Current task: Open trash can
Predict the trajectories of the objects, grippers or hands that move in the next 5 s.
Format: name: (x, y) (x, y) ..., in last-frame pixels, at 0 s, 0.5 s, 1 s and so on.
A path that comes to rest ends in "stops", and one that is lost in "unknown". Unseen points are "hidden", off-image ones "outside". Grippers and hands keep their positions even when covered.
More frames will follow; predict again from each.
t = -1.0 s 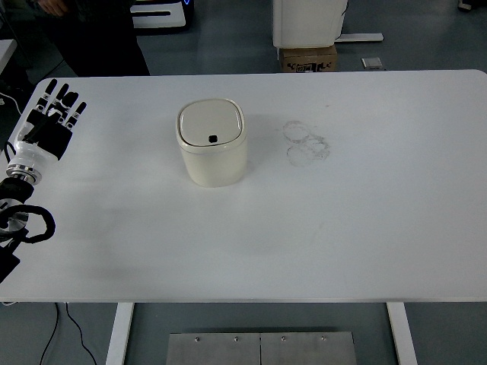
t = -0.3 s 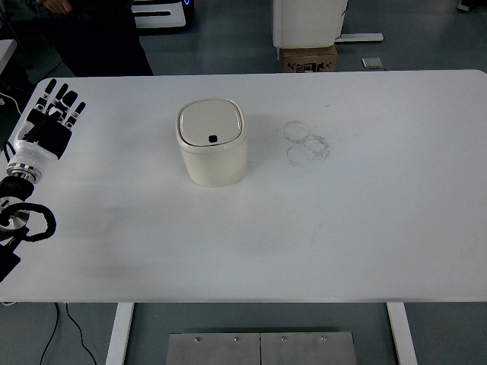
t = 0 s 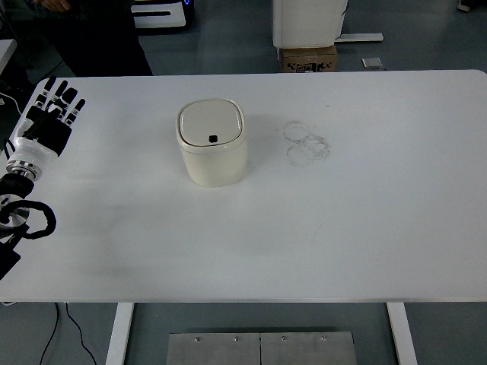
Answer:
black and white robot hand: (74, 90) (74, 90) (74, 88) (120, 92) (167, 97) (212, 102) (194, 148) (190, 159) (198, 165) (199, 170) (201, 160)

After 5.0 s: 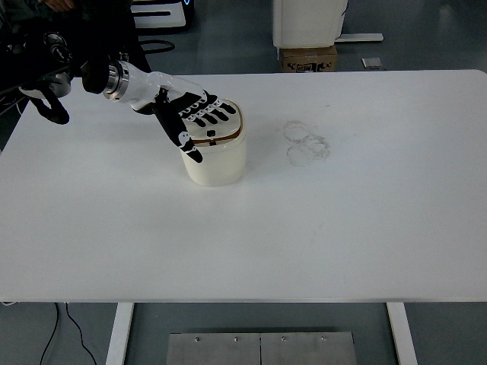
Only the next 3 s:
small cream trash can with hinged lid: (212, 141) (211, 135) (209, 127) stops
black and white robot hand: (201, 161) (201, 105) (181, 59) (124, 66) (67, 72) (65, 83) (63, 94)

